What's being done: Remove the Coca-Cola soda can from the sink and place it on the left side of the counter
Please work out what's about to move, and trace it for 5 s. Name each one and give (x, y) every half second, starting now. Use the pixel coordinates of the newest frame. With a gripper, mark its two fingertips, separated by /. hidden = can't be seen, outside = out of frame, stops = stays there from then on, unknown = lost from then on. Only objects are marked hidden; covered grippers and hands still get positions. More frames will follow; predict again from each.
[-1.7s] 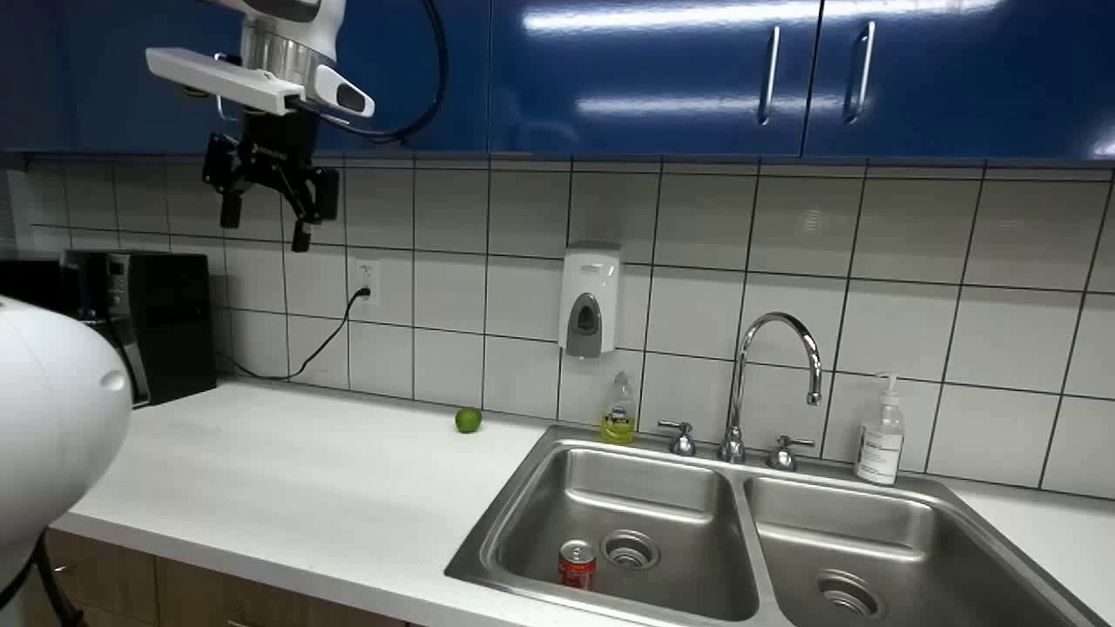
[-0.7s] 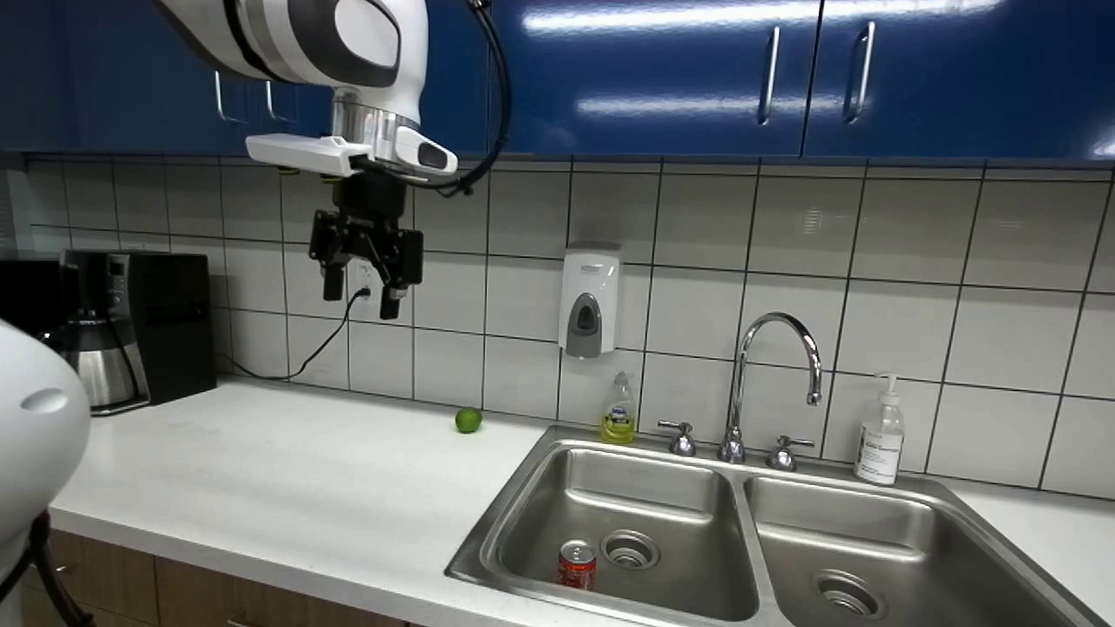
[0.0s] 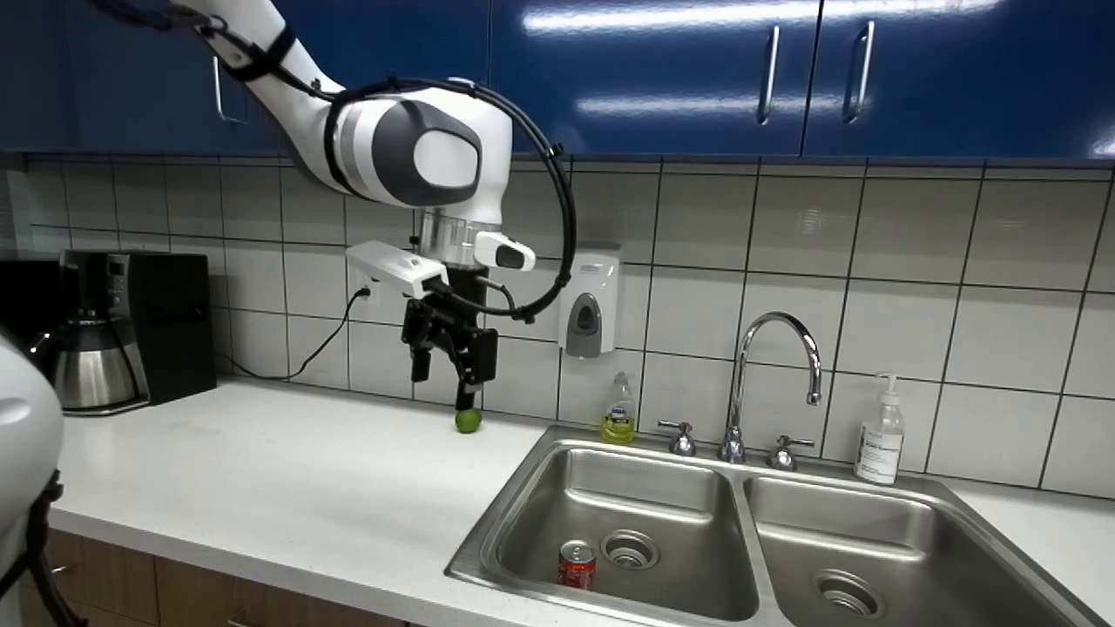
gripper: (465, 408)/(420, 383) (513, 453)/(471, 427) (541, 487)/(503, 459) (565, 533)/(529, 500) (583, 552)/(546, 519) (591, 558)/(552, 528) (590, 565)/(550, 536) (590, 574)/(549, 545) (589, 582)/(549, 552) (590, 584)/(550, 554) (589, 593)/(549, 563)

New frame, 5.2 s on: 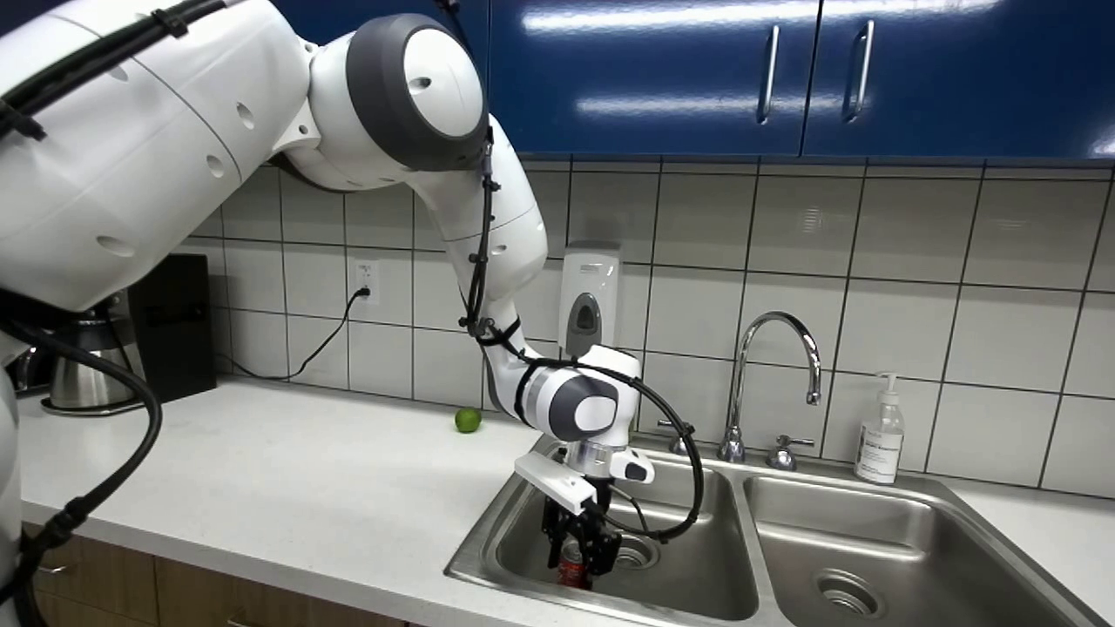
red Coca-Cola can: (577, 573) (579, 567) (585, 550) (575, 530) (532, 506) (489, 482) (437, 474) (411, 481) stops
gripper: (585, 593)/(553, 569) (585, 591)/(558, 571) (588, 573)/(562, 554) (595, 532)/(567, 518) (569, 499)/(538, 491) (515, 472)/(481, 469) (449, 468)/(414, 469) (424, 480)/(386, 484) (431, 478)/(377, 485) (436, 456)/(379, 463) (435, 432)/(378, 439)

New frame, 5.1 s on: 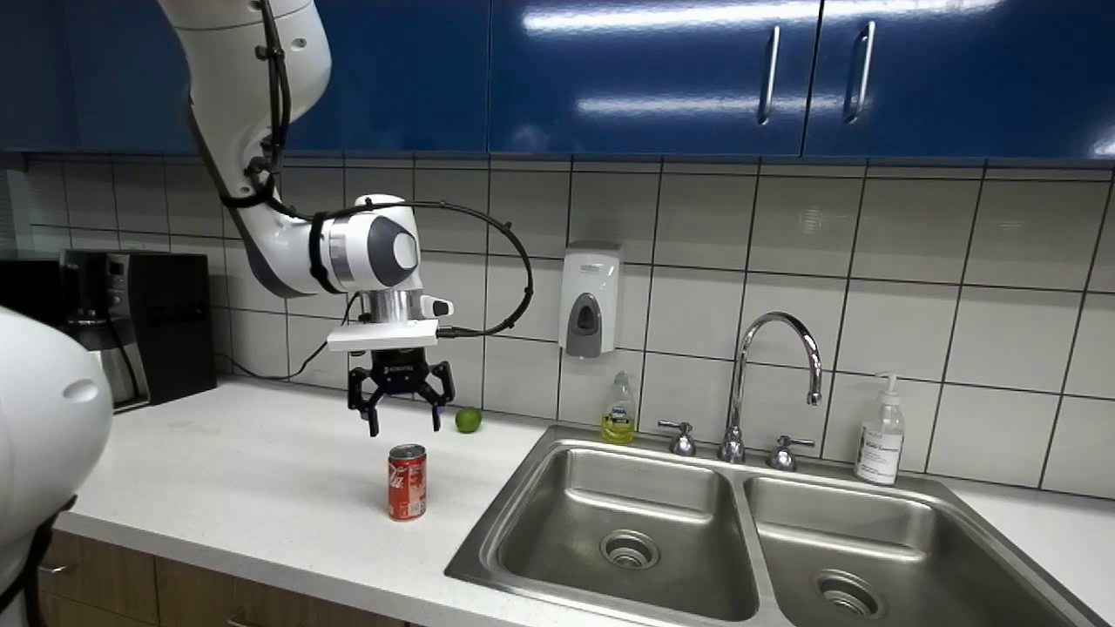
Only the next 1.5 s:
gripper: (435, 429)/(377, 436) (433, 416)/(374, 421) (449, 434)/(389, 433) (472, 469)/(411, 461)

